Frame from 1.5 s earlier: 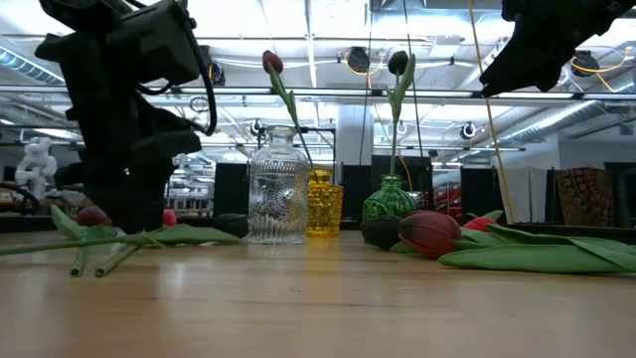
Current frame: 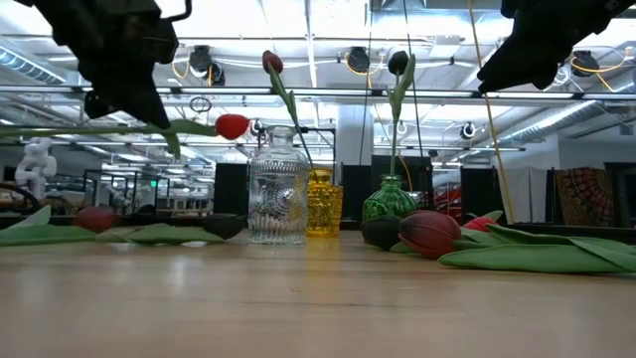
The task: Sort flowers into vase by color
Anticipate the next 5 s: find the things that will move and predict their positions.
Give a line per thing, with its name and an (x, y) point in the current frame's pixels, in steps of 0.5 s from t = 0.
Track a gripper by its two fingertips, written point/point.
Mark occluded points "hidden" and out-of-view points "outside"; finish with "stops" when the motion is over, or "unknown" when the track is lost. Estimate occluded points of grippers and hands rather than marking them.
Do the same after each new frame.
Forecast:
bright red tulip: (149, 129) (197, 92) (244, 55) (284, 27) (290, 35) (285, 34) (260, 31) (266, 32) (278, 34) (287, 39) (294, 45)
clear glass vase: (278, 191) (278, 191) (278, 191) (278, 190) (273, 186) (264, 182) stops
robot's left gripper: (166, 127)/(166, 126) outside outside outside outside outside outside outside outside outside (234, 16)/outside

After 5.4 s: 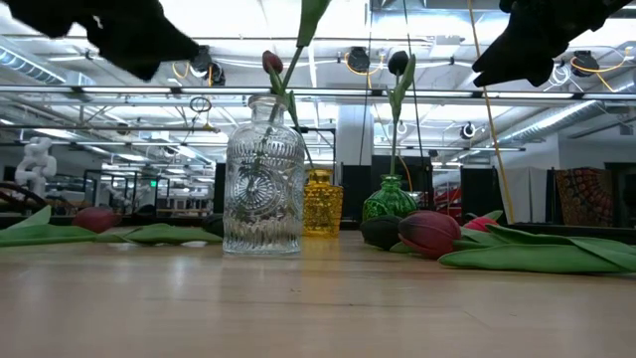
bright red tulip: (299, 50) (306, 53) (312, 56) stops
clear glass vase: (264, 182) (271, 183) (277, 184) stops
robot's left gripper: (197, 57)/(159, 25) (240, 145)/(235, 143) (265, 159)/(264, 159) (269, 159)/(268, 159) (257, 120)/(255, 118) (257, 107)/(255, 105) (224, 136)/(220, 134) (160, 210)/(157, 210) (126, 185)/(133, 180) (54, 200)/(68, 203) (53, 206)/(68, 211)
robot's right gripper: (474, 71)/(475, 84) (474, 71)/(475, 84) (474, 71)/(475, 84) (488, 92)/(491, 104) (487, 152)/(494, 162) (497, 201)/(502, 204) (506, 202)/(510, 206) (510, 187)/(511, 191) stops

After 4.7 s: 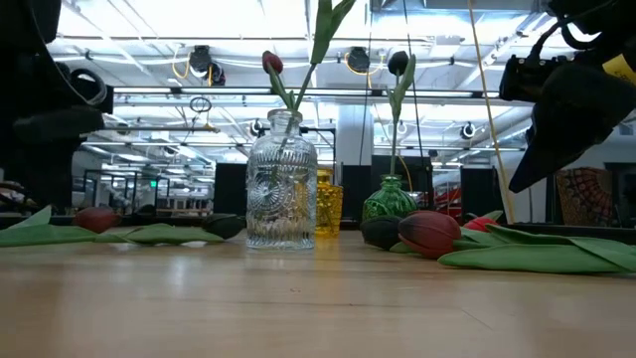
dark red tulip: (48, 230) (48, 230) (48, 230) (48, 230) (54, 221) (96, 150) (182, 48) (263, 36) (325, 50) (330, 63) (335, 77)
robot's left gripper: (54, 198)/(68, 203) (54, 211)/(67, 217) (66, 219)/(67, 219) (62, 224)/(72, 228) (70, 232)/(74, 234) (148, 142)/(149, 142) outside outside outside outside (346, 17)/(346, 17)
robot's right gripper: (514, 186)/(513, 190) (513, 185)/(512, 189) (513, 185)/(512, 189) (513, 185)/(512, 189) (512, 184)/(511, 189) (509, 181)/(508, 187) (509, 180)/(506, 185) (507, 170)/(505, 176) stops

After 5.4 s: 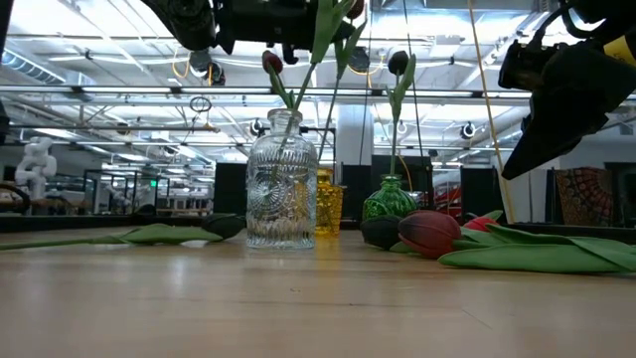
dark red tulip: (339, 87) (340, 110) (341, 120) stops
dark red tulip: (295, 121) (295, 121) (290, 119) (283, 114) (282, 113) (289, 115) stops
dark red tulip: (519, 250) (519, 250) (519, 250) (519, 250) (519, 250) (519, 250) (519, 250) (520, 251) (518, 217) (511, 131) (503, 45)
robot's left gripper: (347, 29)/(348, 29) (345, 47)/(354, 41) (336, 67)/(347, 60) (309, 51)/(317, 42) (289, 25)/(293, 11) (289, 16)/(292, 0) outside outside outside stops
robot's right gripper: (508, 171)/(505, 177) (508, 171)/(505, 177) (508, 150)/(504, 161) (532, 84)/(515, 111) (483, 204)/(477, 206) (488, 223)/(481, 224) (488, 224)/(482, 224) (490, 226)/(483, 225) (479, 260)/(473, 255) (463, 247)/(463, 246) (438, 62)/(438, 62)

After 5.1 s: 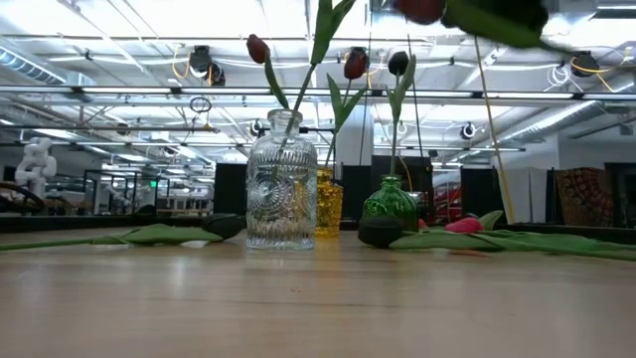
dark red tulip: (502, 28) hidden hidden (360, 35) (347, 38) (327, 44) (315, 58) (314, 61) (312, 69) (310, 85) (322, 84)
robot's right gripper: (447, 26)/(446, 27) outside outside outside outside outside outside outside (302, 12)/(302, 13) (293, 30)/(298, 36) (311, 19)/(320, 36)

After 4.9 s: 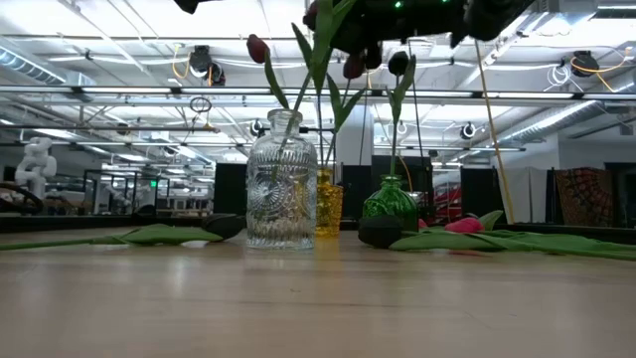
dark red tulip: (319, 85) (332, 84) (339, 90) (339, 88) (335, 84) (331, 78) (330, 68) stops
robot's right gripper: (305, 21)/(314, 36) (331, 22)/(342, 48) (341, 13)/(350, 43) (343, 26)/(352, 42) (344, 21)/(347, 30) (340, 19)/(341, 29) (340, 2)/(340, 14) (343, 5)/(345, 17) (355, 17)/(355, 27) outside/(384, 11) outside/(430, 12)

